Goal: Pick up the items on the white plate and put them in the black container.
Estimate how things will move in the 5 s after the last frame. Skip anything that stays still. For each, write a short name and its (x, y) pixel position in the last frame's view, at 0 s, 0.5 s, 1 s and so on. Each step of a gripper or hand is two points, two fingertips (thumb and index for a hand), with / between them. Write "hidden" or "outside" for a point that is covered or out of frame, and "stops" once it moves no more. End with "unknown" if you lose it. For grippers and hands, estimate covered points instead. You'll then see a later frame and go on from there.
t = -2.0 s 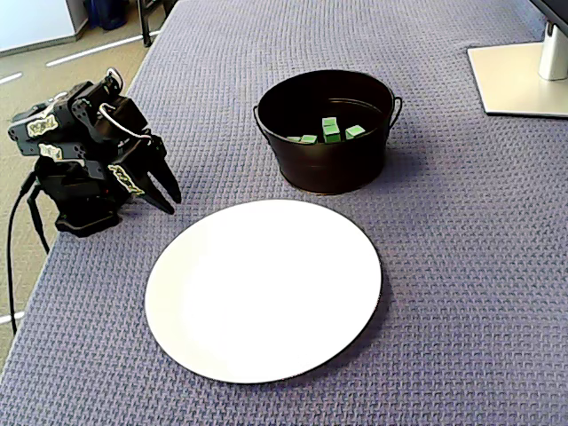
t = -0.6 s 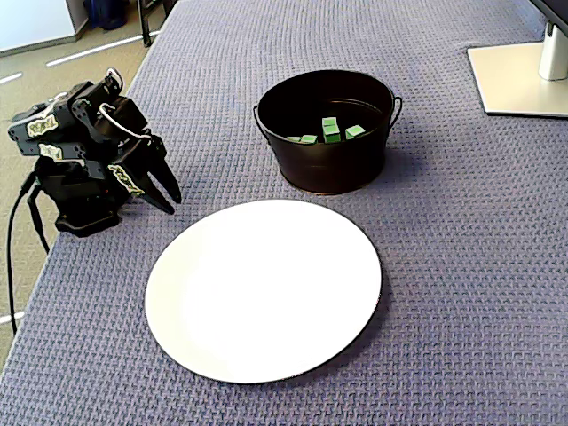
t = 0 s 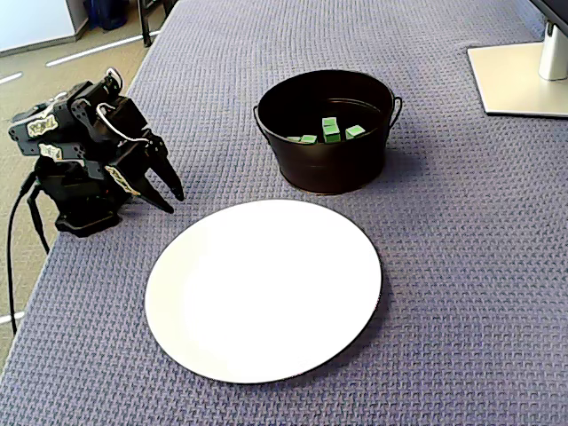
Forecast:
black metal bucket: (327, 131) (327, 131) (321, 131) (315, 130) (306, 215) (284, 203) (307, 93) (309, 124) stops
green cube: hidden hidden hidden hidden hidden (191, 263) (221, 274) stops
green cube: hidden hidden hidden hidden hidden (168, 270) (195, 284) stops
green cube: (294, 144) (294, 144) hidden hidden hidden (186, 294) (192, 297) stops
green cube: (308, 143) (308, 143) (301, 142) (293, 142) hidden (264, 291) stops
green cube: (355, 134) (355, 134) (348, 134) (341, 134) hidden (315, 261) stops
green cube: (329, 125) (329, 125) (321, 125) (313, 124) hidden (298, 301) stops
green cube: (332, 134) (332, 134) (324, 134) (316, 135) hidden (280, 335) stops
black robot gripper: (172, 211)/(182, 199) (177, 204)/(186, 191) (178, 203)/(185, 190) (178, 202)/(185, 188) (178, 201)/(185, 188) (178, 201)/(185, 188) (178, 201)/(185, 188) (178, 201)/(185, 188) (181, 199)/(188, 185) (180, 202)/(200, 184) (203, 219)/(230, 207)
human hand: outside (64, 330)/(73, 309) (168, 251)/(170, 234) (273, 171)/(268, 160) (254, 191)/(250, 184) (206, 178)/(212, 188) (243, 93)/(245, 84) (142, 273)/(158, 251) outside outside outside

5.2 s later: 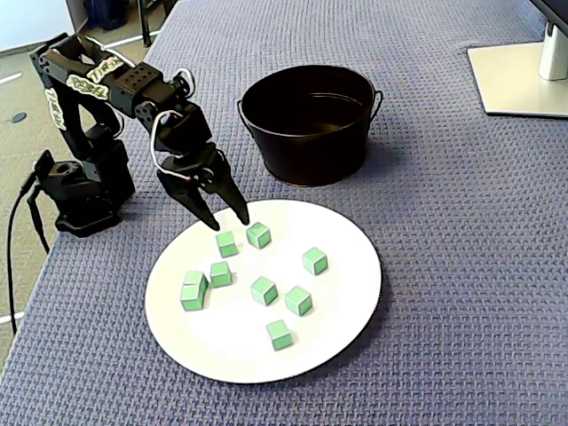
green cube: (226, 245) (226, 245) (227, 246) (230, 250) (228, 251) (224, 248) (239, 205) (306, 83) (302, 109) (300, 130) (300, 130)
black robot gripper: (217, 229)/(247, 224) (217, 236)/(247, 232) (202, 243)/(232, 232) (211, 251)/(246, 238) (209, 258)/(243, 248) (212, 257)/(238, 249) (230, 214)/(254, 205) (290, 102)/(316, 83) (277, 179)/(310, 157) (265, 243)/(303, 219) (245, 242)/(280, 219)

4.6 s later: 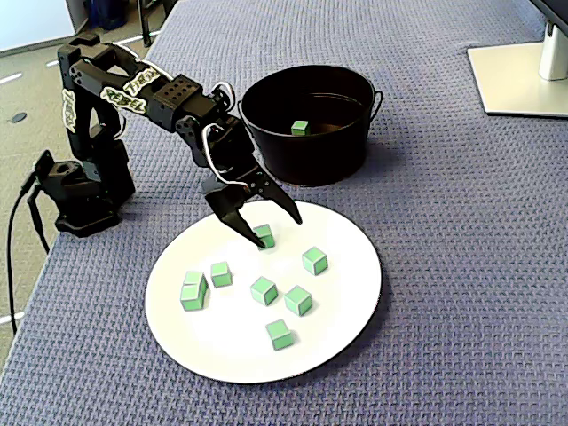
green cube: (264, 237) (262, 233) (256, 236) (267, 159) (282, 132) (298, 137) stops
green cube: (221, 274) (221, 274) (221, 274) (221, 274) (221, 274) (221, 274) (221, 274) (221, 274) (220, 273) (247, 221) (319, 92)
black robot gripper: (264, 247)/(300, 223) (240, 241)/(275, 218) (246, 246)/(270, 230) (255, 167)/(277, 147) (251, 142)/(278, 120) (237, 152)/(273, 130) (208, 245)/(239, 256) (202, 264)/(227, 285) (205, 268)/(223, 292) (238, 217)/(256, 227) (304, 102)/(329, 83)

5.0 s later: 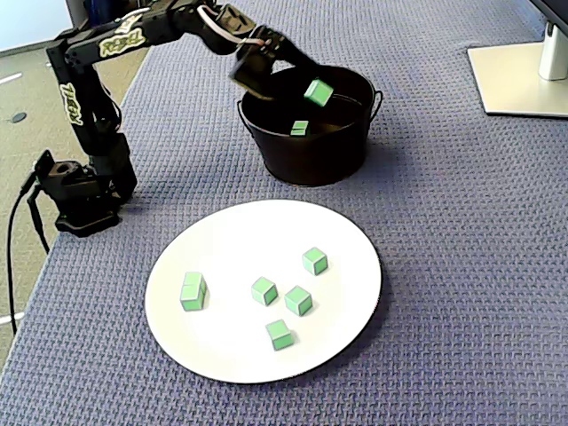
green cube: (319, 92) (327, 138) stops
green cube: (195, 284) (195, 284) (195, 284) (195, 284) (195, 284) (212, 243) (240, 175) (290, 121) hidden hidden hidden
green cube: (192, 297) (192, 297) (192, 297) (192, 297) (192, 297) (191, 298) (191, 300) (191, 300) (191, 300) (191, 300) (204, 277)
black robot gripper: (304, 102)/(329, 83) (305, 124)/(338, 97) (201, 230)/(237, 226) (170, 264)/(210, 258) (176, 278)/(216, 268) (196, 243)/(231, 232) (225, 175)/(253, 166) (277, 128)/(298, 110) (232, 93)/(268, 50) (187, 212)/(230, 174) (178, 286)/(219, 259)

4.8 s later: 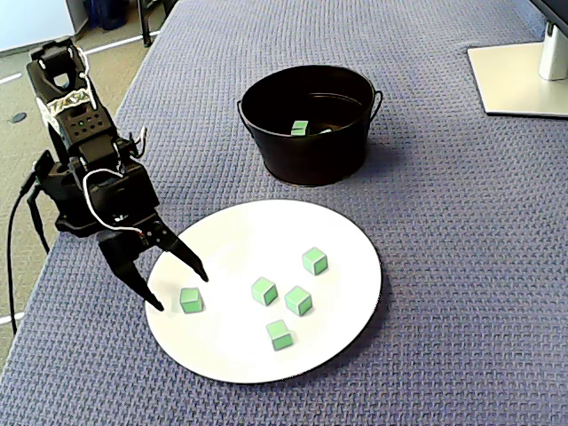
green cube: (191, 300) (224, 242) (257, 184) (290, 126) hidden hidden hidden hidden hidden hidden hidden
green cube: (264, 291) (264, 291) (264, 291) (264, 291) (264, 291) (264, 291) (264, 291) (259, 289) (247, 164) (254, 94) (268, 112)
black robot gripper: (162, 310)/(207, 280) (201, 251)/(238, 226) (241, 193)/(269, 172) (280, 134)/(300, 118) (257, 109)/(295, 82) (206, 243)/(238, 248) (232, 294)/(265, 311) (248, 281)/(275, 291) (236, 162)/(264, 159) (225, 108)/(259, 88) (217, 147)/(252, 114)

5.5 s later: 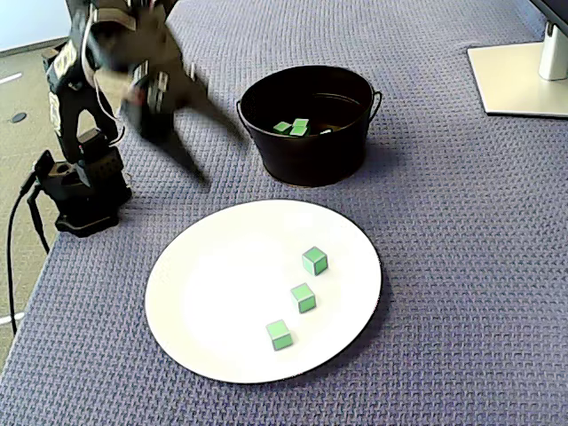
green cube: (315, 261) (315, 261) (315, 261) (314, 261) (312, 259) (310, 258) (310, 256) (309, 256) (303, 255) (294, 201) (287, 62)
black robot gripper: (208, 185)/(245, 141) (264, 241)/(301, 256) (283, 260)/(319, 279) (294, 254)/(326, 266) (291, 261)/(316, 273) (288, 261)/(319, 275) (292, 247)/(329, 258) (294, 250)/(325, 258) (292, 249)/(316, 257) (283, 198)/(305, 200) (272, 67)/(297, 51)

